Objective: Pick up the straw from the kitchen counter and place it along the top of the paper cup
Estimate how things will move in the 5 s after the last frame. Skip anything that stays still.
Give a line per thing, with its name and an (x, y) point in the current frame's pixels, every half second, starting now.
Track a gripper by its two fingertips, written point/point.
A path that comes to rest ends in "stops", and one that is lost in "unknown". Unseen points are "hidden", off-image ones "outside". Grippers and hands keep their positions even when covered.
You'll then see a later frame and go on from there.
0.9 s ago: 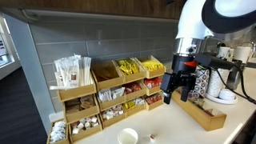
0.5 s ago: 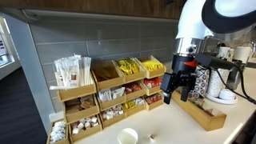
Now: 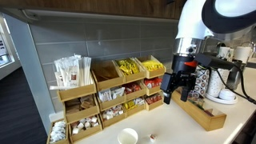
gripper: (183, 100)/(167, 103) (183, 112)/(167, 117) (169, 133)/(153, 139) (168, 140)/outside outside outside outside outside outside outside outside

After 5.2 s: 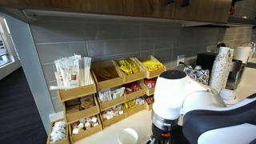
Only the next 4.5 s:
thin white straw: (154, 142) (146, 138) (137, 138) (130, 140) (127, 137) (127, 132) (129, 125) (130, 131) stops
gripper: outside (151, 140)/(150, 141) (142, 140)/(141, 141) (135, 141)/(135, 141) (130, 139)/(130, 139) (131, 132)/(127, 139) (132, 122)/(123, 137) (131, 127)/outside (132, 119)/(121, 135) (142, 108)/(131, 119)

